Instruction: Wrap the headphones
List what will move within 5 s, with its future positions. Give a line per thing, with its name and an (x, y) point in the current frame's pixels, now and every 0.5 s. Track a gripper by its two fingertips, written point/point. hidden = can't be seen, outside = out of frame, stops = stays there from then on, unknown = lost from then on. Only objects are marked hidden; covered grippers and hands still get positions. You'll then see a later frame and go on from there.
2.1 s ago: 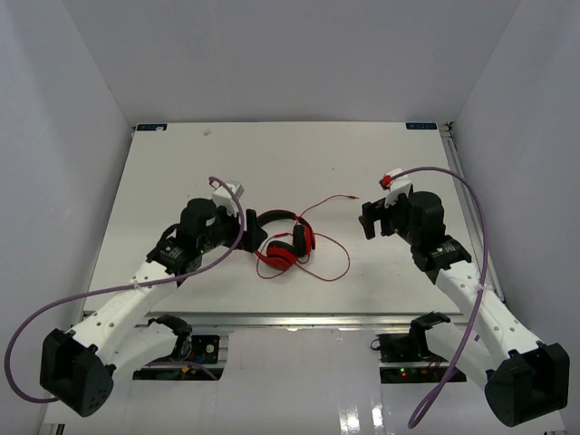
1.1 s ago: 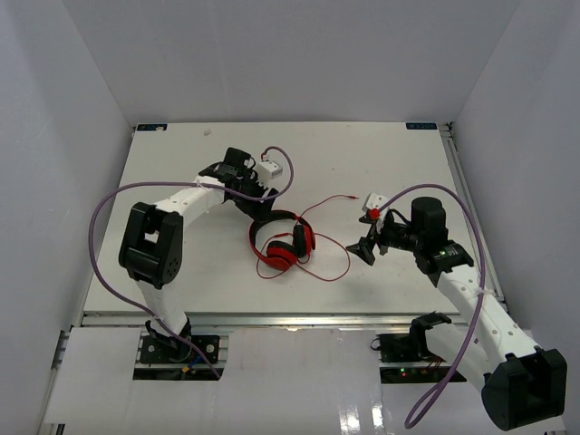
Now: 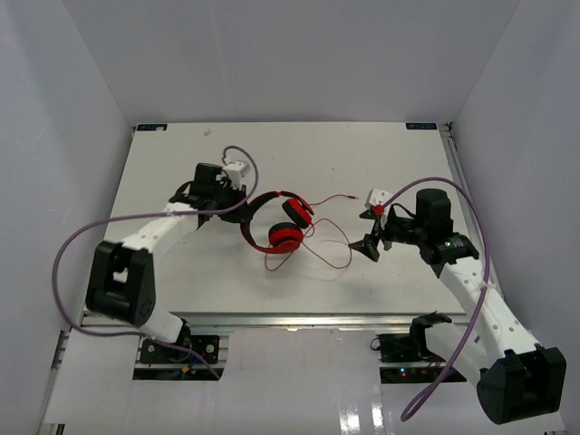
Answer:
red and black headphones: (277, 222) (269, 232) (269, 201) (263, 172) (257, 159) (288, 187) (302, 217) (288, 225) (282, 255) (292, 269) (302, 274)
thin red headphone cable: (314, 237) (310, 257) (301, 257) (302, 244) (305, 230) (321, 236) (334, 236) (337, 222) (342, 210) (333, 210) (333, 207)
robot's left gripper: (252, 217)/(253, 217) (246, 219)/(248, 219) (248, 189)/(249, 190) (236, 161)/(237, 161) (209, 142)/(210, 141) (254, 186)/(256, 186) (271, 204)/(272, 205) (254, 208)/(256, 209) (256, 231)/(257, 232) (272, 244)/(274, 245) (285, 245)/(286, 246)
robot's right gripper: (348, 244)/(358, 217) (330, 243)/(326, 211) (310, 264)/(299, 233) (294, 279)/(291, 271) (295, 224)/(295, 224) (328, 177)/(328, 177) (328, 170)/(328, 170) (336, 149)/(336, 149) (347, 119)/(347, 119) (331, 123)/(331, 123) (327, 127)/(327, 127)

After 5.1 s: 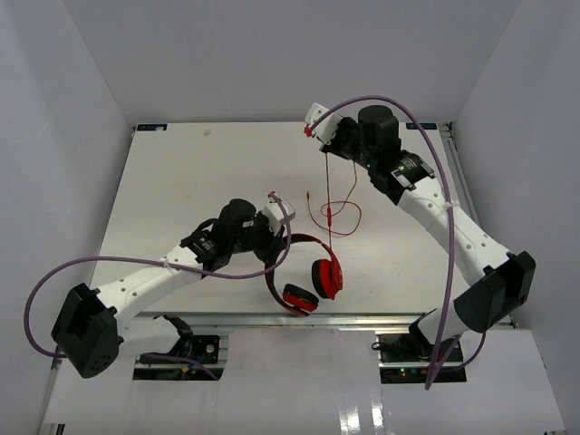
red and black headphones: (304, 275) (310, 249) (316, 210) (317, 152) (301, 113) (285, 109) (287, 138) (298, 180) (315, 205) (321, 222) (317, 214)
thin red headphone cable: (333, 207) (339, 203) (343, 199) (336, 198) (322, 193) (310, 195) (308, 220) (319, 247) (337, 242) (341, 223) (338, 213)
robot's left gripper: (285, 245)/(286, 246) (290, 230)/(291, 232) (283, 181)/(284, 182) (290, 150)/(291, 150) (262, 122)/(263, 121) (232, 118)/(234, 118) (238, 137)/(240, 136) (257, 179)/(259, 179) (292, 206)/(293, 207) (293, 205)/(295, 206) (293, 196)/(294, 196)
robot's right gripper: (330, 129)/(330, 129) (342, 151)/(342, 151) (340, 173)/(340, 173) (313, 191)/(313, 191) (295, 218)/(295, 218) (301, 228)/(301, 228) (297, 219)/(297, 219) (324, 183)/(324, 183) (333, 170)/(333, 170) (347, 165)/(347, 164) (325, 197)/(325, 195)

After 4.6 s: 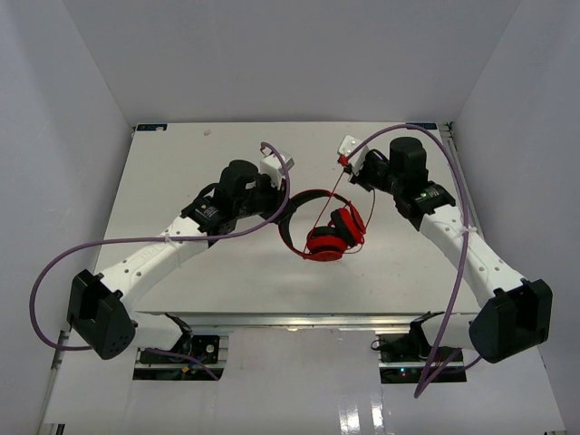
red and black headphones: (322, 226) (315, 209) (306, 201) (304, 219) (314, 152) (301, 100) (278, 106) (285, 159) (297, 207) (308, 213) (313, 175)
thin red headphone cable: (341, 217) (337, 211) (334, 210) (330, 216) (325, 184) (308, 151) (284, 143) (294, 172) (304, 204) (311, 208) (311, 183)
robot's left gripper: (295, 208)/(296, 209) (290, 186)/(292, 187) (273, 178)/(275, 179) (280, 191)/(281, 192) (290, 140)/(292, 140) (267, 110)/(268, 109) (234, 105)/(236, 104) (247, 156)/(249, 157) (270, 189)/(271, 190) (290, 186)/(291, 188) (292, 157)/(293, 158)
robot's right gripper: (345, 167)/(345, 166) (322, 201)/(322, 199) (332, 170)/(333, 166) (334, 173)/(335, 171) (313, 206)/(313, 205) (295, 227)/(295, 225) (294, 228)/(294, 228) (336, 180)/(336, 180) (330, 176)/(330, 175) (319, 193)/(320, 188) (298, 229)/(296, 223)

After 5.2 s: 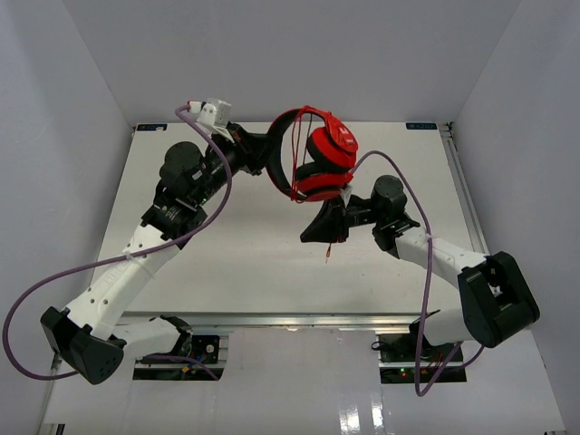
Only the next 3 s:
red and black headphones: (313, 154) (301, 155) (305, 203) (311, 247) stops
thin red headphone cable: (308, 169) (295, 162) (303, 204) (306, 247) (299, 255) stops
robot's left gripper: (278, 136)/(279, 137) (254, 138)/(256, 137) (276, 193)/(278, 194) (292, 225)/(293, 226) (291, 230)/(291, 231) (283, 223)/(298, 236) (271, 202)/(292, 220)
robot's right gripper: (300, 238)/(299, 236) (294, 223)/(294, 223) (331, 199)/(331, 199) (328, 206)/(328, 205) (321, 216)/(321, 216) (335, 206)/(341, 191) (358, 210)/(382, 193)

